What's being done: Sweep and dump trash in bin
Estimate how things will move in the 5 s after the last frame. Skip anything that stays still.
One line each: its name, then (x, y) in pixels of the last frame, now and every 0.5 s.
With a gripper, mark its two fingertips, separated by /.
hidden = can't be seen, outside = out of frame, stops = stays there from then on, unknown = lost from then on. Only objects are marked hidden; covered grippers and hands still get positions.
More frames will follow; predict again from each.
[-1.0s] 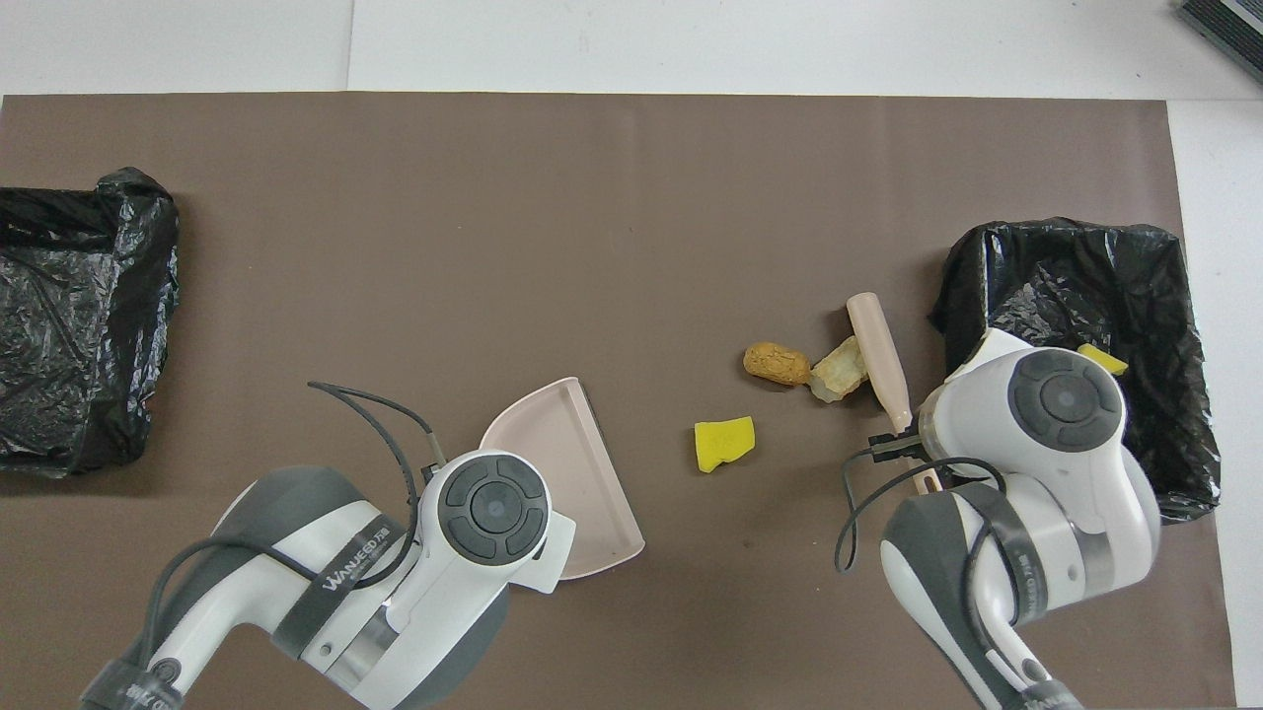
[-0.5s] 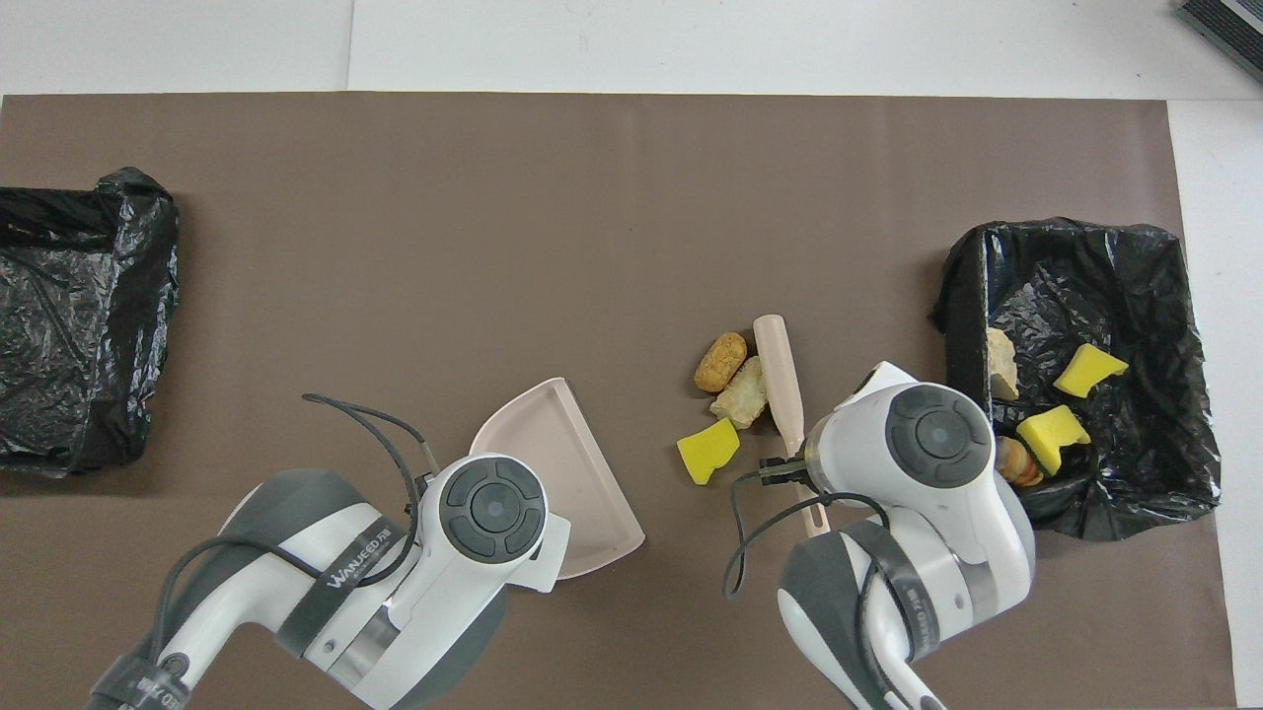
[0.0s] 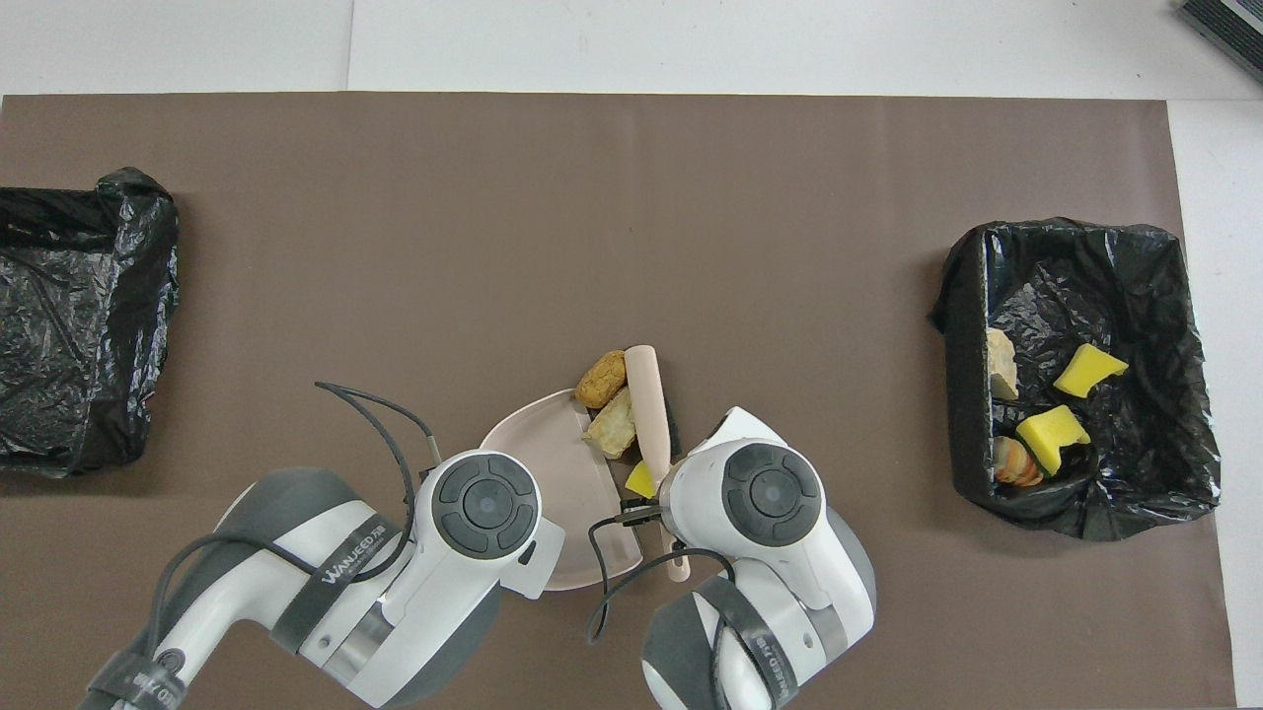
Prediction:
pale pink dustpan: (537, 495) (525, 497) (529, 495) (529, 495) (528, 495) (513, 489) (393, 440) (170, 370) (16, 345) hidden hidden
beige hand brush: (657, 461) (577, 527) (673, 488) (684, 508) (627, 525) (653, 486) (668, 480) (589, 545) (544, 595) stops
orange-brown nugget: (602, 379) (511, 444) (511, 446) (511, 446) (510, 446) (494, 444) (377, 393) (150, 326) (6, 296) hidden hidden
pale beige food scrap: (614, 422) (529, 487) (533, 491) (533, 491) (530, 491) (512, 487) (386, 445) (167, 381) (18, 357) hidden hidden
yellow sponge piece: (647, 475) (627, 472) (626, 477) (628, 477) (570, 516) (565, 507) (446, 467) (228, 401) (75, 381) hidden hidden
robot's left gripper: (448, 547)/(440, 522) (442, 542)/(434, 518) (439, 535)/(432, 510) (439, 535)/(432, 510) (438, 535)/(432, 510) (417, 518)/(414, 492) (286, 466)/(285, 438) (41, 416)/(37, 387) outside outside outside
robot's right gripper: (676, 502)/(657, 505) (590, 585)/(569, 590) (704, 548)/(683, 553) (713, 555)/(694, 561) (650, 578)/(630, 583) (675, 543)/(655, 548) (687, 526)/(665, 527) (603, 591)/(580, 592) (550, 658)/(528, 659) (547, 646)/(526, 647) (549, 640)/(517, 642)

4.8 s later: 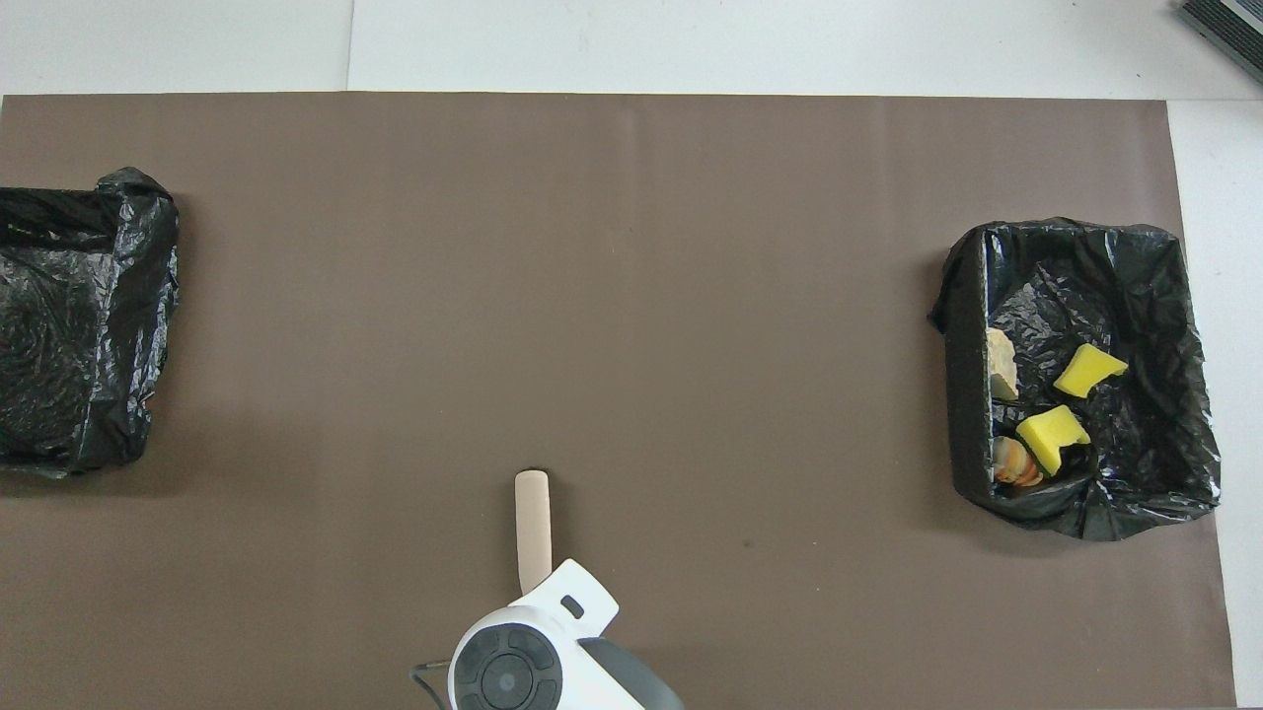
pale pink dustpan: hidden hidden hidden (53, 257) (247, 266) (443, 271) (549, 280) (582, 280) stops
robot's left gripper: outside outside outside outside (125, 303)/(115, 276) (387, 340)/(365, 325) (535, 348)/(512, 342) (581, 351)/(557, 350) (575, 325)/(508, 323) (406, 275)/(317, 262) (170, 322)/(59, 301)
robot's right gripper: (548, 642)/(524, 644) (564, 625)/(493, 628) (659, 521)/(568, 536) (774, 431)/(684, 462) (858, 378)/(772, 413) (1025, 326)/(937, 353) (1189, 293)/(1092, 299) (1229, 318)/(1125, 317) (1203, 326)/(1101, 327) (1205, 330)/(1102, 330) (1213, 337)/(1110, 337)

